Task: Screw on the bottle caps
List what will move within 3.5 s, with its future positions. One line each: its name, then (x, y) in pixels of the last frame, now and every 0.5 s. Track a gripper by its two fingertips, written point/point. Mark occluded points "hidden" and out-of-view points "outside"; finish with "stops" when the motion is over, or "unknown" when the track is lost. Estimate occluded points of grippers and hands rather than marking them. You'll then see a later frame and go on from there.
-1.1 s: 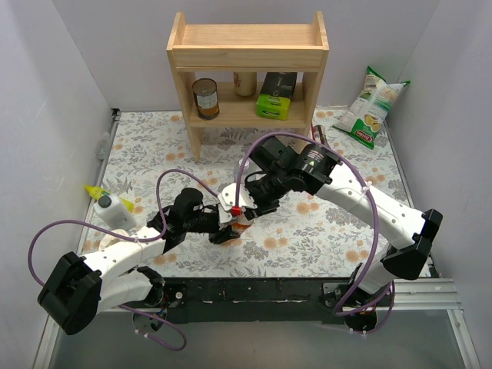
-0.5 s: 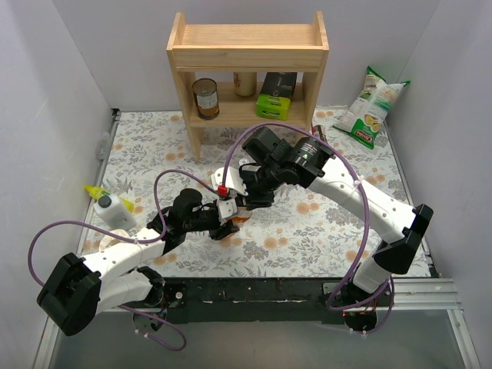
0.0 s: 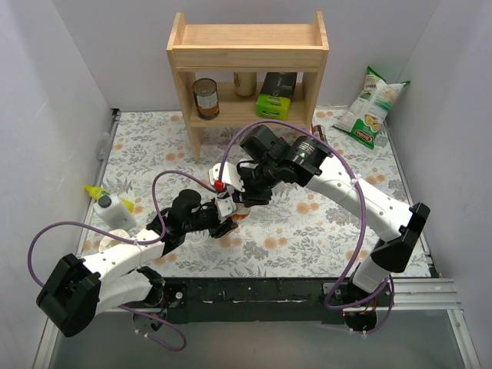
orange drink bottle: (240, 211) (240, 210) (242, 217) (257, 220) (254, 220) (252, 221) stops
robot's left gripper: (234, 214)/(238, 224) (233, 212)/(237, 222) (232, 205)/(242, 231) (243, 208)/(248, 235) (251, 216)/(253, 236) (250, 218)/(253, 244) (247, 217)/(252, 243) (244, 214)/(251, 240)
robot's right gripper: (245, 206)/(243, 196) (244, 205)/(242, 195) (256, 212)/(253, 202) (275, 210)/(271, 201) (265, 208)/(262, 199) (254, 209)/(253, 200) (249, 210)/(247, 193) (245, 211)/(243, 184)

